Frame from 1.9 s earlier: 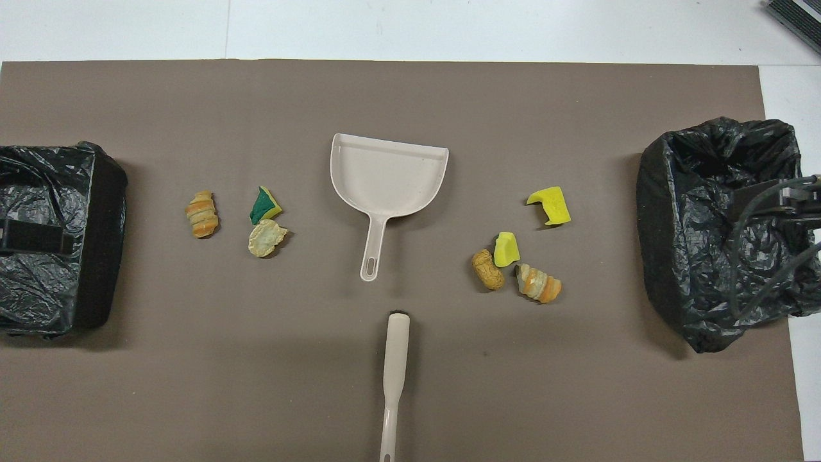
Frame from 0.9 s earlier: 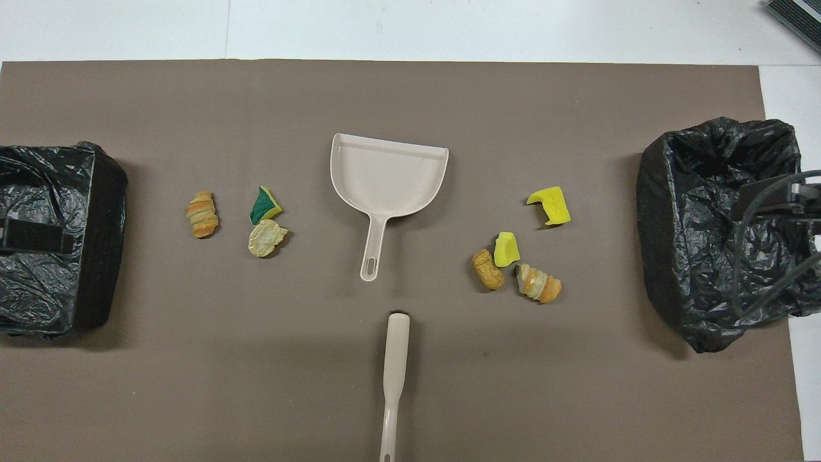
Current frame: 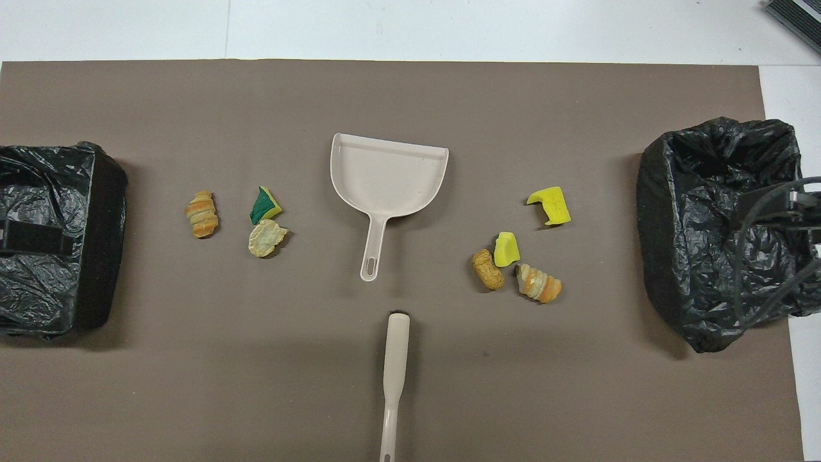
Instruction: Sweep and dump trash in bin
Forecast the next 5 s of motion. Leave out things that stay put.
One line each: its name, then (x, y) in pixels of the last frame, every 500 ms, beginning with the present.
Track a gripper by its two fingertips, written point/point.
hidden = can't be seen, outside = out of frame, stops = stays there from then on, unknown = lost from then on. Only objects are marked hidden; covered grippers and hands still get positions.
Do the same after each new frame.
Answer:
beige dustpan: (387, 187) (387, 187) (387, 187) (387, 187) (387, 187) (387, 187) (387, 187) (387, 187) (391, 190) (408, 167) (423, 130)
beige hand brush: (394, 385) (394, 385) (394, 385) (394, 385) (394, 385) (394, 385) (394, 385) (394, 385) (395, 383) (369, 379) (297, 330)
robot's left gripper: (62, 245)/outside (103, 240)/(28, 237) (190, 274)/(124, 263) (297, 347)/(236, 339) (372, 409)/(317, 400) (411, 428)/(361, 421) (418, 438)/(368, 429) (416, 434)/(373, 427) (398, 426)/(384, 424) (376, 411)/(362, 410) (309, 365)/(294, 366)
robot's right gripper: (812, 233)/(735, 221) outside/(745, 223) (733, 213)/(663, 212) (600, 201)/(537, 200) (483, 206)/(427, 196) (418, 221)/(367, 212) (399, 236)/(351, 230) (392, 245)/(356, 241) (387, 248)/(372, 247) (404, 232)/(388, 230) (451, 193)/(433, 195)

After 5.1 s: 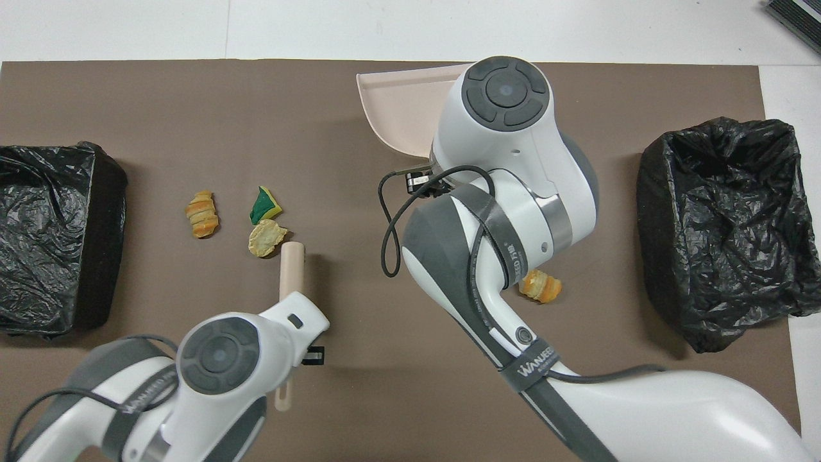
beige dustpan: (425, 126) (424, 162) (412, 220) (419, 261) (407, 283) (403, 278) (401, 277) (400, 277) (401, 276) (404, 262) (421, 249)
beige hand brush: (289, 323) (187, 255) (148, 214) (190, 222) (242, 236) (267, 238) (253, 239) (269, 265) (322, 296) (337, 293) (318, 276)
striped toy croissant: (201, 214) (201, 214) (202, 214) (218, 218) (267, 235) (295, 249) (303, 253) (310, 256) (354, 275) (375, 272) (392, 261)
green and yellow sponge wedge: (266, 205) (266, 205) (266, 205) (270, 207) (293, 215) (322, 230) (330, 234) (332, 236) (364, 237) (377, 228) hidden
toy croissant with pale underside: (267, 237) (267, 237) (267, 237) (270, 239) (289, 249) (318, 264) (326, 268) (331, 272) (372, 295) (395, 298) (416, 287)
robot's left gripper: (299, 358)/(284, 358) (193, 289)/(178, 291) (141, 246)/(126, 246) (191, 255)/(178, 254) (250, 274)/(238, 272) (274, 285)/(261, 282) (243, 253)/(230, 251) (265, 298)/(252, 296) (330, 333)/(317, 330) (344, 330)/(331, 328) (304, 296)/(289, 296)
robot's right gripper: (453, 191)/(436, 194) (489, 219)/(472, 229) (495, 245)/(486, 261) (501, 246)/(501, 264) (471, 262)/(472, 279) (461, 263)/(462, 279) (461, 261)/(461, 278) (461, 261)/(462, 277) (462, 261)/(462, 277) (466, 252)/(465, 268) (493, 227)/(495, 243)

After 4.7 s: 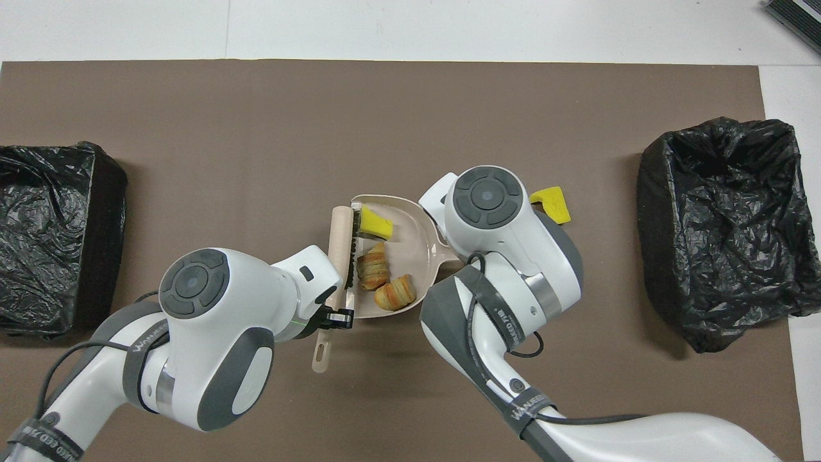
beige dustpan: (405, 255) (429, 246) (440, 246) (426, 259) (416, 263) (415, 262) (416, 260) (419, 255) (417, 247) (423, 219) (447, 196)
beige hand brush: (333, 286) (310, 270) (281, 256) (249, 244) (245, 240) (322, 282) (360, 303) (342, 301) (333, 308) (315, 304) (341, 333)
striped toy croissant: (373, 266) (401, 258) (416, 258) (403, 271) (393, 275) (400, 275) (404, 271) (404, 264) (401, 256) (406, 229) (435, 205)
green and yellow sponge wedge: (375, 223) hidden hidden (283, 214) (283, 214) (351, 234) (391, 240) (372, 223) (364, 213) (378, 183) (426, 163)
toy croissant with pale underside: (395, 293) (426, 284) (443, 282) (427, 295) (414, 296) (413, 296) (412, 294) (414, 289) (410, 282) (414, 258) (438, 238)
robot's left gripper: (338, 319)/(324, 318) (293, 292)/(278, 292) (305, 305)/(290, 305) (228, 264)/(214, 265) (247, 273)/(234, 272) (328, 317)/(315, 314) (367, 335)/(353, 332) (346, 332)/(332, 331) (343, 346)/(328, 346) (314, 328)/(300, 328) (354, 371)/(339, 371)
robot's right gripper: (471, 245)/(471, 261) (507, 218)/(509, 235) (520, 222)/(522, 239) (492, 236)/(495, 252) (482, 243)/(484, 259) (480, 246)/(481, 261) (481, 245)/(482, 260) (486, 242)/(486, 257) (483, 238)/(484, 253) (490, 221)/(490, 236) (512, 194)/(512, 211)

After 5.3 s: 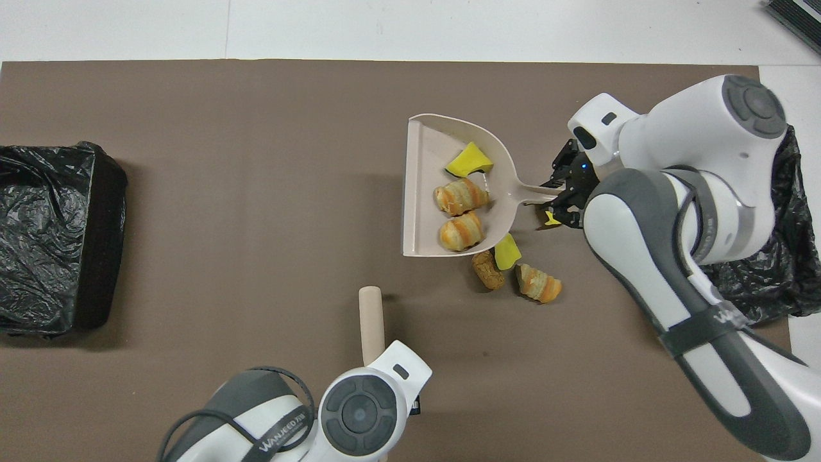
beige dustpan: (467, 187) (570, 179) (681, 190) (798, 221) (814, 236) (818, 241) (811, 228) (701, 200) (588, 172) (492, 158) (422, 166)
striped toy croissant: (460, 195) (561, 184) (670, 194) (789, 225) (796, 233) (758, 255) (748, 255) (751, 258) hidden (757, 259) (757, 259)
green and yellow sponge wedge: (468, 160) (566, 150) (675, 160) (794, 189) (805, 198) (768, 205) (764, 207) (765, 207) hidden (766, 207) (766, 207)
toy croissant with pale underside: (460, 231) (561, 223) (672, 233) (792, 261) (801, 267) (762, 286) stops
robot's left gripper: (385, 406)/(371, 407) (391, 413)/(377, 414) (397, 404)/(383, 405) (396, 402)/(383, 404) (404, 385)/(357, 394) (337, 309)/(289, 321) (234, 275)/(180, 282) (157, 246)/(93, 251) (94, 234)/(16, 239) (85, 234)/(7, 235) (84, 234)/(6, 235)
robot's right gripper: (547, 189)/(547, 206) (647, 175)/(648, 193) (765, 179)/(766, 198) outside outside outside outside (806, 199)/(803, 220) (665, 207)/(655, 222) (528, 222)/(513, 229) (424, 237)/(407, 237)

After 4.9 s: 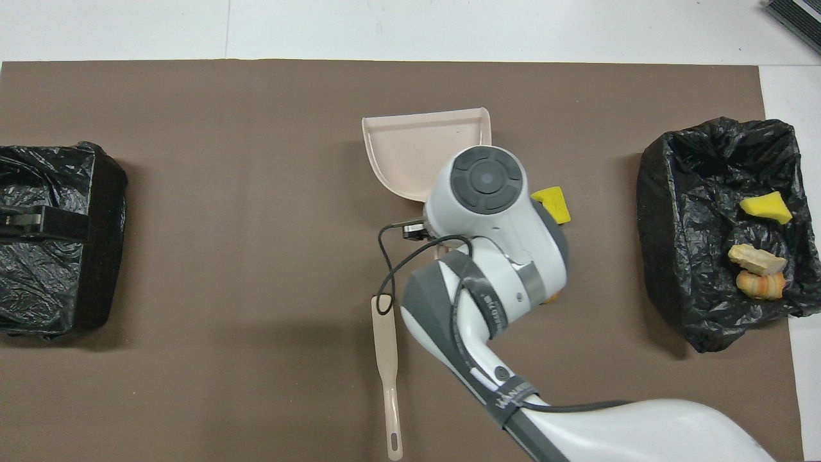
beige dustpan: (430, 164) (390, 173) (386, 173) (386, 173) (386, 173) (386, 173) (386, 173) (386, 173) (375, 152) (354, 161) (347, 217)
beige hand brush: (387, 373) (387, 373) (387, 373) (387, 373) (387, 373) (387, 373) (393, 371) (450, 335) (526, 295) (570, 286) (554, 291)
small yellow and green sponge piece: hidden (505, 249) (505, 249) (505, 249) (505, 249) (505, 249) (505, 249) (505, 249) (523, 242) (534, 237) (515, 233)
striped toy croissant: hidden (539, 284) (539, 284) (539, 284) (539, 284) (539, 284) (539, 284) (539, 284) (538, 284) (538, 284) (517, 284)
robot's left gripper: (84, 234)/(6, 235) (85, 233)/(8, 233) (87, 214)/(11, 214) (118, 160)/(47, 159) (241, 136)/(179, 135) (373, 183)/(321, 186) (407, 227)/(360, 227) (399, 232)/(369, 232) (379, 221)/(363, 220) (312, 208)/(297, 200) (273, 258)/(267, 242)
robot's right gripper: (447, 233)/(430, 235) (397, 226)/(376, 225) (417, 231)/(369, 231) (427, 309)/(375, 315) (422, 386)/(374, 396) (414, 401)/(377, 406) (398, 406)/(384, 407) (449, 375)/(435, 373) (533, 320)/(518, 317) (591, 326)/(577, 325) (565, 326)/(552, 326)

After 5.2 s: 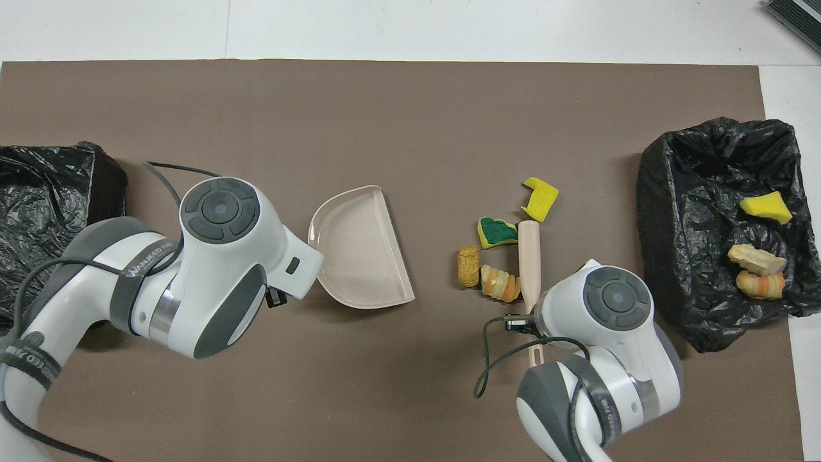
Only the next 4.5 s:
beige dustpan: (351, 252) (364, 259) (367, 258) (366, 256) (373, 249) (381, 249) (385, 252) (381, 247) (361, 227) (324, 197)
beige hand brush: (532, 291) (480, 293) (408, 283) (452, 267) (567, 212) (560, 217) (489, 240) (442, 256) (455, 260) (464, 274)
brown toy bread roll: (468, 266) (442, 259) (363, 259) (358, 253) (363, 244) (369, 245) (372, 248) (366, 246) (347, 231) (310, 204)
small yellow and green sponge piece: (498, 231) (449, 228) (380, 225) (373, 222) (376, 212) (381, 212) (385, 214) (380, 211) (354, 195) (310, 167)
striped toy croissant: (500, 284) (454, 288) (375, 290) (370, 283) (376, 273) (384, 272) (388, 275) (384, 272) (369, 251) (337, 219)
L-shaped yellow sponge piece: (540, 199) (540, 199) (540, 199) (540, 199) (540, 199) (519, 213) (464, 239) (413, 252) (402, 232) (367, 193)
robot's left gripper: (276, 278)/(271, 262) (294, 294)/(288, 279) (297, 294)/(291, 279) (300, 293)/(293, 279) (306, 288)/(299, 274) (316, 292)/(309, 278) (321, 293)/(313, 279) (322, 293)/(313, 280) (325, 289)/(313, 279) (301, 261)/(287, 253)
robot's right gripper: (539, 327)/(526, 326) (491, 329)/(478, 329) (414, 319)/(401, 319) (453, 310)/(440, 309) (578, 253)/(565, 256) (591, 250)/(579, 255) (512, 278)/(500, 283) (451, 296)/(439, 299) (489, 286)/(477, 289) (492, 304)/(479, 306)

